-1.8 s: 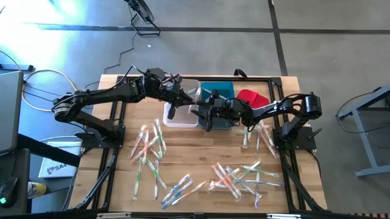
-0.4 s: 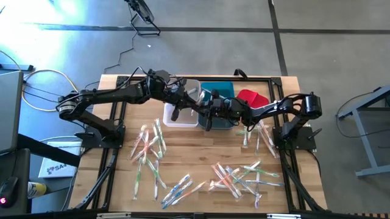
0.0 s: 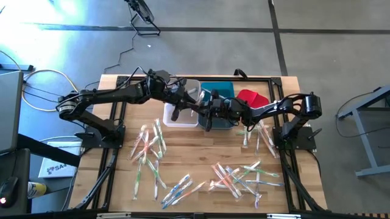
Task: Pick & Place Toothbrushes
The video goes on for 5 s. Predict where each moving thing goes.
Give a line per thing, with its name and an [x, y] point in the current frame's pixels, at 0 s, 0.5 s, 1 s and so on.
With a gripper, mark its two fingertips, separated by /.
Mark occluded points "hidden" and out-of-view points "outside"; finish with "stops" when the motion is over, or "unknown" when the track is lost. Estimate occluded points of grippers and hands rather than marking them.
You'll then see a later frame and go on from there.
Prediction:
wrapped purple toothbrush: [197, 103] [197, 104] [197, 104] [205, 94] [212, 84] [220, 74] [218, 81] [217, 88] [216, 92] stops
robot's left gripper: [199, 102]/[198, 105] [199, 99]/[198, 108] [185, 94]/[184, 103] [174, 100]/[173, 107] [169, 111]/[169, 111] [159, 110]/[159, 111] stops
robot's right gripper: [193, 109]/[193, 108] [193, 109]/[193, 108] [193, 108]/[193, 107] [195, 103]/[195, 102] [212, 90]/[213, 89] [217, 81]/[217, 81] [218, 88]/[219, 87] [219, 91]/[221, 89] [218, 92]/[220, 87] [216, 92]/[217, 89] [216, 103]/[217, 101]

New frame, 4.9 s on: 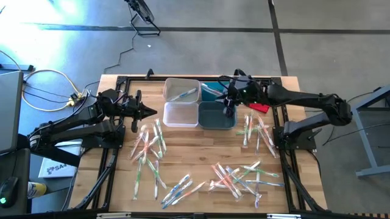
robot's left gripper: [157, 112]/[157, 112] [157, 113]/[157, 113] [161, 113]/[161, 113] [165, 115]/[165, 115] [166, 114]/[166, 114] [165, 120]/[165, 120] [166, 116]/[166, 116] stops
robot's right gripper: [216, 101]/[217, 99] [214, 106]/[214, 106] [216, 108]/[216, 108] [217, 119]/[217, 119] [217, 121]/[217, 121] [218, 115]/[218, 115] [218, 115]/[218, 115] [218, 115]/[218, 115] [223, 103]/[223, 103] [242, 115]/[242, 115] [247, 123]/[247, 123]

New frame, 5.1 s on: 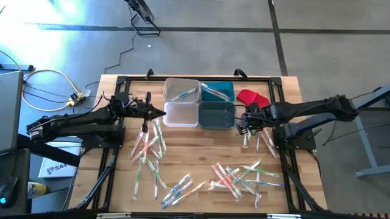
robot's right gripper: [247, 124]/[248, 124] [244, 130]/[250, 127] [245, 133]/[250, 131] [243, 137]/[248, 135] [243, 134]/[247, 133] [243, 136]/[248, 135] [244, 138]/[249, 137] [244, 140]/[249, 139] [241, 138]/[246, 136] [244, 139]/[249, 138] [244, 140]/[248, 138]

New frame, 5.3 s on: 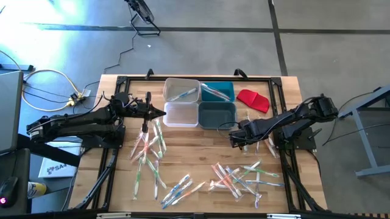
wrapped green toothbrush: [247, 135] [247, 134] [247, 133] [247, 132] [247, 130] [241, 118] [232, 107] [223, 102] [217, 109] [214, 113] [214, 114]
robot's right gripper: [243, 140]/[248, 139] [245, 140]/[250, 139] [246, 141]/[248, 140] [248, 142]/[249, 142] [248, 135]/[249, 135] [245, 121]/[245, 121] [233, 110]/[233, 110] [226, 109]/[226, 109] [220, 114]/[220, 113] [219, 117]/[219, 117] [220, 119]/[220, 118]

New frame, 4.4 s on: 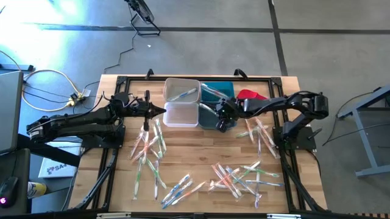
robot's right gripper: [219, 117]/[219, 117] [220, 118]/[220, 118] [220, 119]/[220, 119] [219, 120]/[221, 116] [219, 114]/[220, 112] [225, 120]/[226, 119] [235, 129]/[235, 128] [242, 127]/[242, 127] [251, 118]/[251, 118] [254, 116]/[254, 116] [257, 114]/[257, 114]

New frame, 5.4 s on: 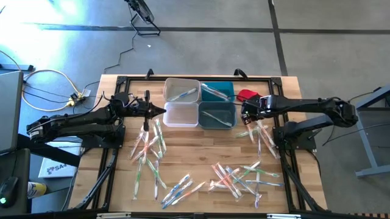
wrapped pink toothbrush: [265, 131] [265, 131] [265, 131] [265, 131] [265, 131] [265, 131] [264, 131] [264, 131] [262, 123] [251, 105] [232, 86]
robot's right gripper: [254, 114]/[258, 112] [254, 117]/[259, 115] [255, 117]/[261, 115] [255, 119]/[261, 117] [255, 121]/[260, 118] [254, 121]/[259, 118] [256, 120]/[257, 119] [259, 120]/[260, 120] [257, 111]/[257, 111] [242, 90]/[242, 89] [220, 75]/[220, 75]

